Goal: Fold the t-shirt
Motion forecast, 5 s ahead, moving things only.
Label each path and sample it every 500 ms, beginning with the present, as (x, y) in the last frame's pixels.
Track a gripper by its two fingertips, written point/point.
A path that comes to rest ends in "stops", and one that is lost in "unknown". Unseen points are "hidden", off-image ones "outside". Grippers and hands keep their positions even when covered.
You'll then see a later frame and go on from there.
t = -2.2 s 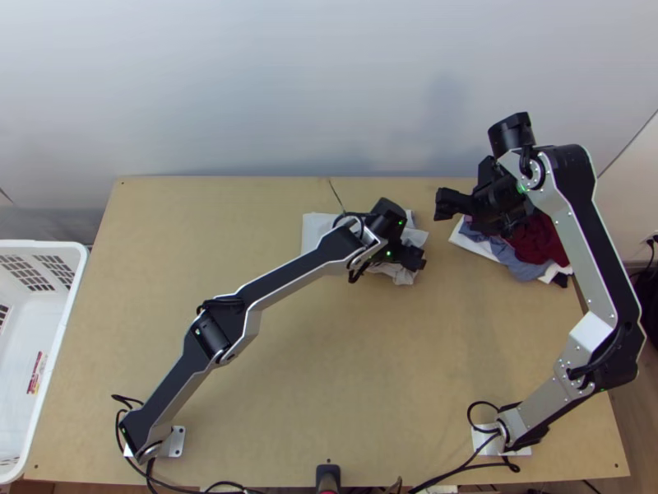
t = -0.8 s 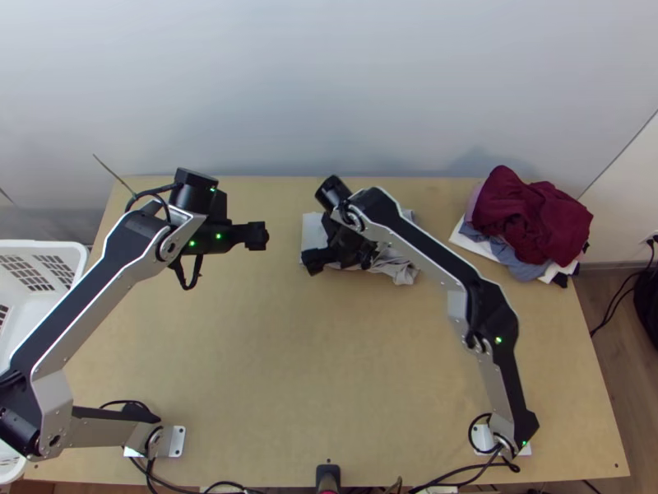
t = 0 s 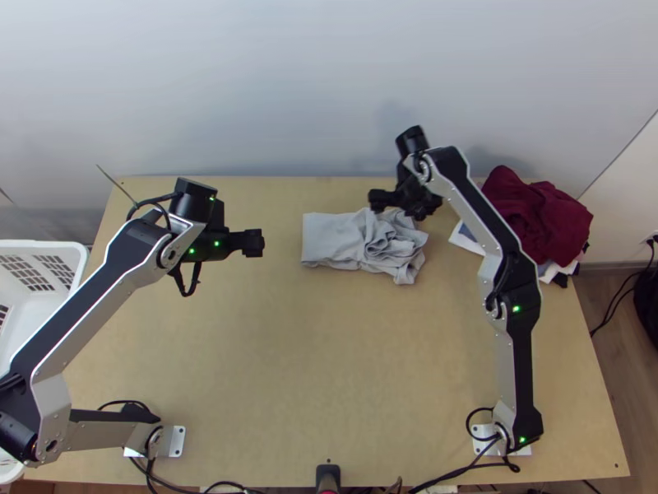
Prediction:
robot's left gripper: (230, 245)/(265, 243) (230, 245)/(265, 244) (228, 243)/(263, 241) (227, 242)/(262, 240) (227, 242)/(262, 240) (227, 241)/(262, 239) (227, 242)/(262, 239) (230, 240)/(264, 235) (231, 230)/(265, 224) (224, 231)/(259, 225) (208, 235)/(243, 227)
robot's right gripper: (373, 210)/(407, 213) (371, 211)/(406, 212) (362, 242)/(396, 239) (377, 240)/(402, 235) (389, 232)/(389, 232) (395, 216)/(395, 216) (405, 201)/(420, 200) (385, 190)/(422, 192) (369, 245)/(405, 242) (385, 231)/(421, 231) (359, 228)/(396, 215)

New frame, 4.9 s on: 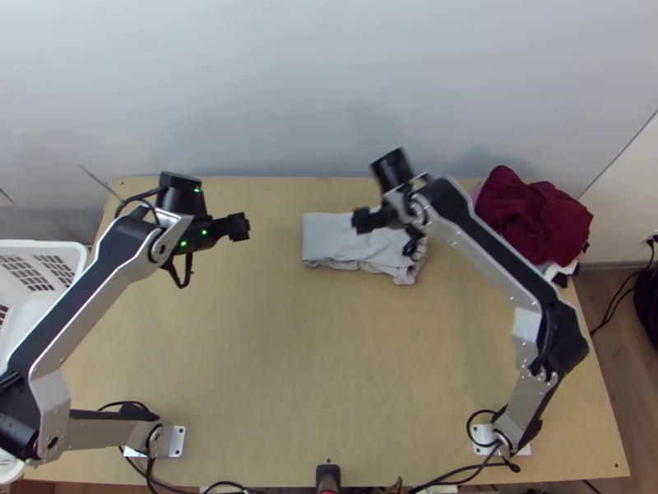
light gray t-shirt: (368, 241) (368, 241) (368, 241) (369, 239) (369, 231) (384, 204) (483, 162) (614, 165) (589, 184) (545, 200) (536, 215)
robot's left gripper: (212, 233)/(247, 226) (200, 238)/(235, 229) (197, 239)/(232, 231) (197, 239)/(233, 231) (196, 239)/(231, 230) (201, 235)/(236, 226) (197, 240)/(232, 231) (199, 246)/(234, 238) (185, 249)/(221, 240) (174, 252)/(209, 242) (180, 250)/(215, 240)
robot's right gripper: (363, 220)/(401, 213) (343, 267)/(370, 240) (341, 279)/(362, 251) (349, 261)/(371, 236) (357, 243)/(360, 240) (371, 182)/(376, 180) (502, 130)/(508, 130) (653, 151)/outside (596, 156)/(601, 158) (538, 178)/(543, 179) (518, 214)/(532, 217)

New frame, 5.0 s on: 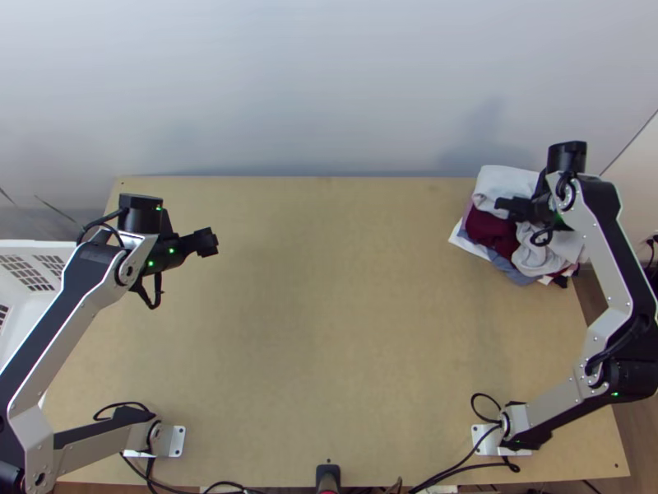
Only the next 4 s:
robot's left gripper: (180, 250)/(215, 240) (180, 252)/(215, 242) (176, 257)/(211, 246) (175, 257)/(210, 247) (143, 239)/(183, 228) (108, 279)/(150, 271) (120, 307)/(158, 299) (131, 309)/(168, 302) (132, 309)/(169, 303)
robot's right gripper: (515, 215)/(533, 219) (531, 163)/(573, 179) (508, 179)/(544, 191) (505, 198)/(540, 210) (516, 143)/(561, 156) (486, 233)/(532, 237) (483, 290)/(528, 291) (484, 295)/(531, 295) (485, 296)/(531, 295)

